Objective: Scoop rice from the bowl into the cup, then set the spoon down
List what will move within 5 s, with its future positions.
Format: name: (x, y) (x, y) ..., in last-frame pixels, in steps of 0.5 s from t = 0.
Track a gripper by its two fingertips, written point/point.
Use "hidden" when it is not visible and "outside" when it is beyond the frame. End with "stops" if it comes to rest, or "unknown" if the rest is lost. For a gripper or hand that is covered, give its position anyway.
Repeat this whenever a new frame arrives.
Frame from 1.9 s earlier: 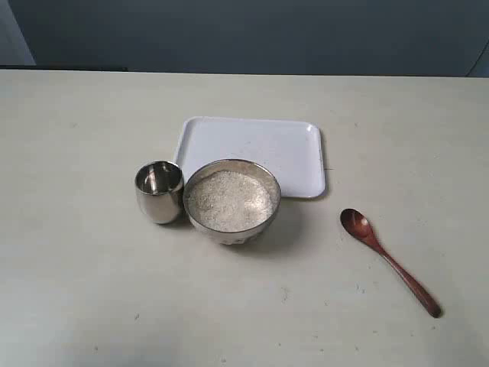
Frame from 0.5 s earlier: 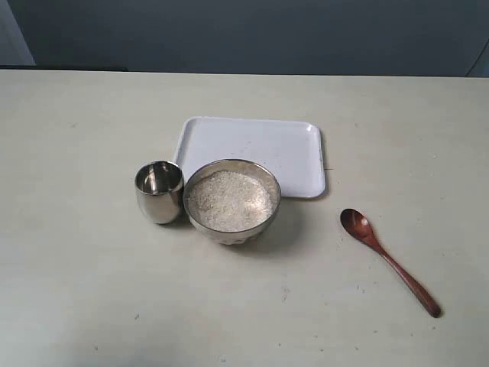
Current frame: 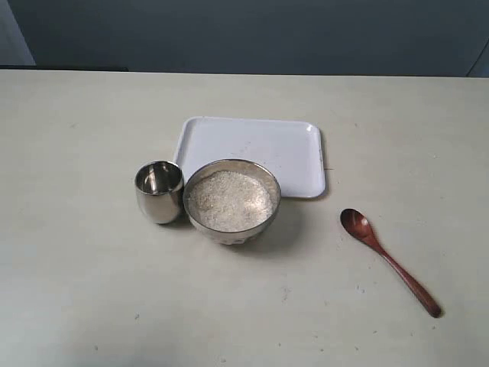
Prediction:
red-brown wooden spoon: (390, 261) (390, 261) (390, 261) (390, 261) (390, 261) (390, 261) (390, 261) (391, 261) (403, 261) (415, 261) (390, 221)
robot's right gripper: outside outside outside (429, 265)/(432, 262) (413, 283)/(437, 248) (411, 291)/(433, 258) (403, 299)/(425, 267) (407, 303)/(426, 278) (415, 298)/(422, 289) (442, 293)/(449, 283) (437, 241)/(442, 228)

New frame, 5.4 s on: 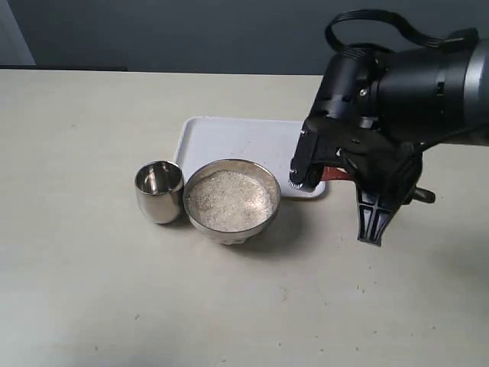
red-brown wooden spoon: (364, 181) hidden hidden hidden hidden hidden hidden hidden (256, 202) (256, 194) (256, 183)
robot's right gripper: (398, 200)/(401, 186) (363, 166)/(361, 152) (331, 151)/(329, 138) (330, 167)/(327, 154) (307, 174)/(304, 161) (306, 172)/(303, 159) (297, 182)/(293, 170) (289, 191)/(285, 179) (298, 200)/(296, 188) (298, 206)/(295, 193) (292, 188)/(290, 176)

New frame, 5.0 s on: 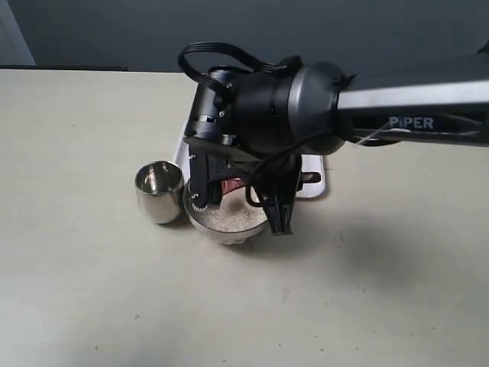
red-brown wooden spoon: (256, 183) (250, 171) (231, 160) (213, 159) (202, 158) hidden hidden hidden hidden hidden (201, 156)
robot's right gripper: (292, 188)/(290, 176) (293, 178)/(291, 165) (265, 163)/(264, 150) (254, 173)/(253, 161) (239, 161)/(238, 149) (239, 158)/(238, 145) (240, 158)/(239, 146) (232, 154)/(232, 141) (240, 159)/(240, 147) (238, 158)/(236, 146) (238, 156)/(236, 144)

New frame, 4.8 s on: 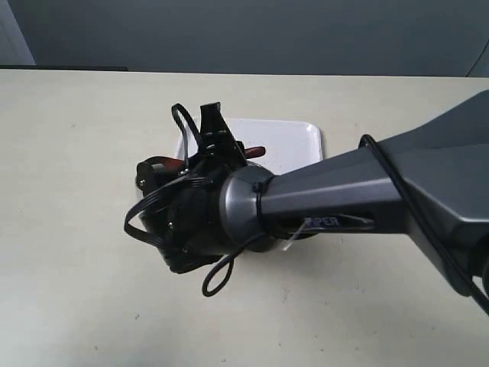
red-brown wooden spoon: (202, 161) (198, 151) (188, 143) (195, 139) (255, 120) (315, 101) (313, 116) (282, 135) (276, 140) (274, 148) (273, 151)
robot's right gripper: (238, 161)/(236, 149) (235, 148)/(233, 136) (227, 139)/(224, 127) (228, 140)/(226, 128) (277, 123)/(281, 111) (343, 107)/(352, 97) (312, 120)/(320, 112) (301, 162)/(307, 155) (296, 165)/(302, 158) (293, 173)/(299, 166) (291, 172)/(297, 165)

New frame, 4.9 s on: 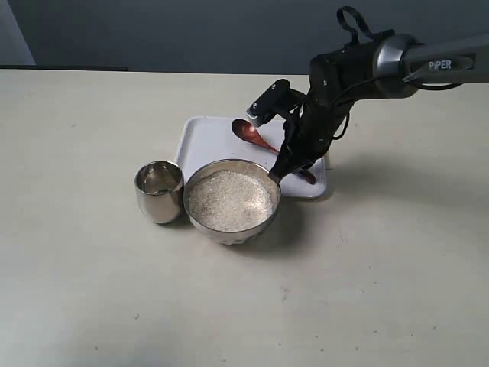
robot's right gripper: (291, 172)/(297, 165) (285, 175)/(298, 162) (293, 150)/(305, 135) (344, 117)/(344, 117) (439, 103)/(439, 103) outside outside outside outside stops

